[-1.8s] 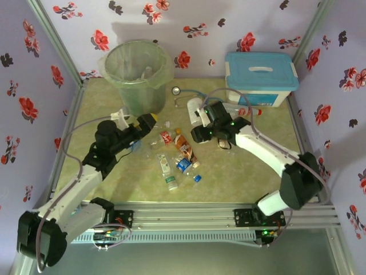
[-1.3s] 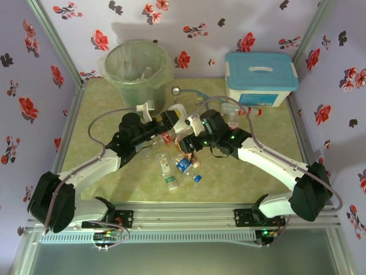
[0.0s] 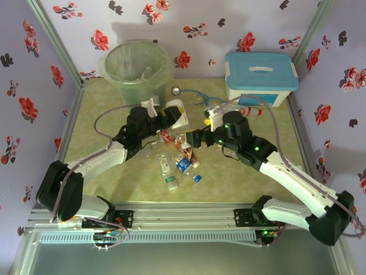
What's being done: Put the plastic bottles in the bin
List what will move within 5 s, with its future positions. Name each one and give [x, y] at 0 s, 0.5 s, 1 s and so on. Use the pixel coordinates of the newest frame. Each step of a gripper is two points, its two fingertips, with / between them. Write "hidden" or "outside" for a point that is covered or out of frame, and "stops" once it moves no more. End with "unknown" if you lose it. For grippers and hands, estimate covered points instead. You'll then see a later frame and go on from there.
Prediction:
clear bottle with white label: [180, 121] [156, 72] [133, 52] [138, 61] [143, 71] [144, 75] [142, 79] [140, 83] stops
robot's left gripper: [176, 115]/[182, 110] [148, 62]/[157, 58] [121, 36]/[129, 30] [132, 55]/[140, 50] [145, 70]/[154, 66] [144, 76]/[157, 70] [135, 73]/[151, 72] [120, 72]/[138, 75] [125, 64]/[142, 66] [116, 51]/[137, 52] [115, 106]/[135, 104]
robot's right gripper: [187, 132]/[205, 122] [207, 126]/[226, 125] [210, 131]/[230, 131] [218, 136]/[238, 136] [219, 137]/[240, 136] [220, 137]/[240, 137] [220, 138]/[240, 138] [219, 138]/[240, 138] [229, 132]/[249, 134] [231, 141]/[247, 145] [224, 145]/[241, 149]

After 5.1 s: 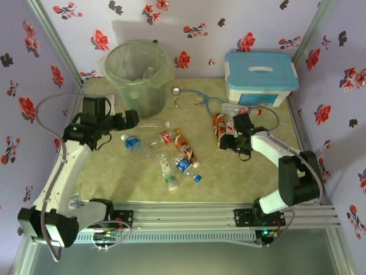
large clear bottle with red-white label and white cap: [232, 133] [232, 132] [226, 124] [206, 122] [180, 128] [179, 122] [178, 115] [130, 60] [122, 57] [127, 67] [130, 66]
robot's left gripper: [117, 119]/[136, 116] [135, 141]/[146, 130] [141, 134]/[151, 123] [166, 123]/[175, 115] [176, 125]/[184, 116] [179, 119]/[184, 114] [172, 104]/[178, 100] [114, 45]/[123, 41] [112, 45]/[123, 42] [121, 60]/[131, 59] [124, 59]/[133, 57]
robot's right gripper: [224, 146]/[239, 149] [224, 148]/[235, 151] [228, 143]/[238, 145] [193, 146]/[201, 143] [184, 150]/[193, 145] [183, 149]/[193, 144] [187, 141]/[204, 132] [200, 140]/[219, 135] [202, 142]/[220, 137] stops

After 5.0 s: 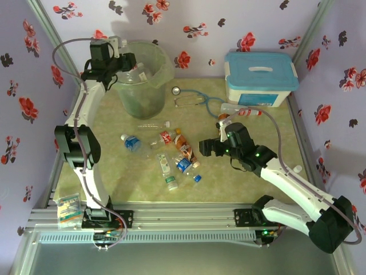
large clear bottle with red-white label and white cap: [130, 66] [132, 69] [132, 73] [133, 77] stops
robot's left gripper: [124, 59]/[133, 57] [127, 62]/[136, 61] [127, 64]/[135, 59] [120, 73]/[134, 65] [120, 69]/[133, 63] [132, 75]/[143, 70] [129, 69]/[144, 64] [111, 62]/[132, 58] [126, 128]/[144, 121] [136, 130]/[150, 121] [137, 130]/[150, 121]
robot's right gripper: [202, 143]/[221, 139] [203, 144]/[222, 139] [203, 145]/[222, 141] [204, 144]/[223, 140] [203, 144]/[222, 140] [206, 143]/[225, 139] [226, 137]/[246, 139] [225, 139]/[245, 142] [219, 137]/[236, 139] [218, 143]/[230, 144] [221, 141]/[226, 142]

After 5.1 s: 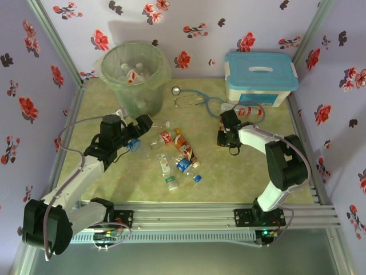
brown coffee bottle: [224, 129] [212, 120] [189, 124] [177, 127] [173, 119] [165, 103] [152, 84] [140, 64] [141, 64] [146, 67] [149, 69]
robot's left gripper: [137, 129]/[150, 119] [153, 119]/[164, 110] [169, 116]/[178, 107] [176, 117]/[184, 109] [176, 116]/[181, 111] [139, 65]/[146, 60] [114, 39]/[120, 33] [129, 51]/[135, 45] [140, 64]/[151, 58] [136, 61]/[148, 56] [122, 52]/[137, 47]
robot's right gripper: [222, 142]/[227, 142] [211, 137]/[216, 137] [183, 142]/[187, 141] [179, 142]/[182, 141] [179, 142]/[184, 140] [190, 133]/[206, 128] [197, 139]/[214, 135] [202, 143]/[220, 139] [202, 144]/[220, 140] [210, 140]/[229, 138] [233, 123]/[254, 123]

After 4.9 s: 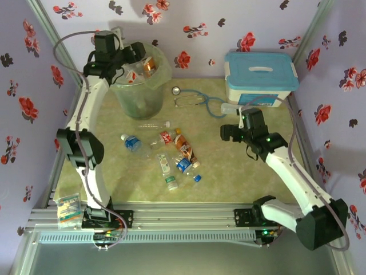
clear bottle with red cap: [241, 110] [241, 110] [241, 110] [241, 110] [241, 110] [241, 114] [235, 118] [220, 124] [209, 125] [206, 123] [202, 117]
robot's left gripper: [127, 53]/[141, 48] [122, 93]/[137, 88] [141, 128]/[151, 120] [137, 122]/[146, 113] [137, 123]/[146, 113] [137, 119]/[147, 109] [145, 115]/[160, 109] [177, 121]/[192, 121] [195, 129]/[207, 130] [203, 130]/[210, 131] [204, 129]/[209, 130]
robot's right gripper: [225, 129]/[247, 128] [249, 114]/[262, 125] [245, 110]/[248, 126] [243, 103]/[244, 118] [243, 104]/[243, 115] [245, 110]/[246, 119] [241, 108]/[247, 116] [217, 122]/[224, 124] [210, 120]/[215, 121] [206, 118]/[212, 119] [206, 115]/[215, 118]

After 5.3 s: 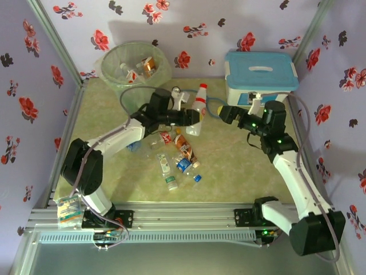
clear bottle with white label: [137, 85] [137, 85] [137, 85] [138, 85] [138, 84] [142, 82] [153, 81] stops
large clear bottle with red-white label and white cap: [134, 78] [134, 78] [134, 78] [134, 78] [135, 78] [139, 76] [149, 74] stops
brown coffee bottle: [149, 69] [149, 69] [149, 69] [150, 68] [150, 68] [155, 65] [166, 65] stops
clear bottle with red cap: [197, 110] [150, 48] [129, 54] [134, 63] [140, 66] [144, 65] [156, 67] stops
translucent bin with green liner: [136, 80] [136, 80] [136, 80] [137, 79] [138, 78] [142, 76] [153, 75] stops
robot's left gripper: [196, 118]/[202, 118] [151, 57]/[156, 54] [132, 66]/[138, 61] [126, 62]/[139, 57] [137, 72]/[144, 70] [143, 70]/[148, 69] [153, 71]/[159, 69] [148, 65]/[160, 62] [129, 69]/[147, 65] [128, 134]/[142, 126] [129, 136]/[141, 126]
robot's right gripper: [220, 109]/[232, 112] [226, 116]/[241, 121] [228, 121]/[245, 126] [228, 123]/[244, 127] [228, 124]/[245, 128] [228, 124]/[244, 128] [223, 130]/[241, 133] [207, 149]/[223, 146] [190, 176]/[205, 167] [184, 176]/[197, 169] [188, 173]/[196, 168]

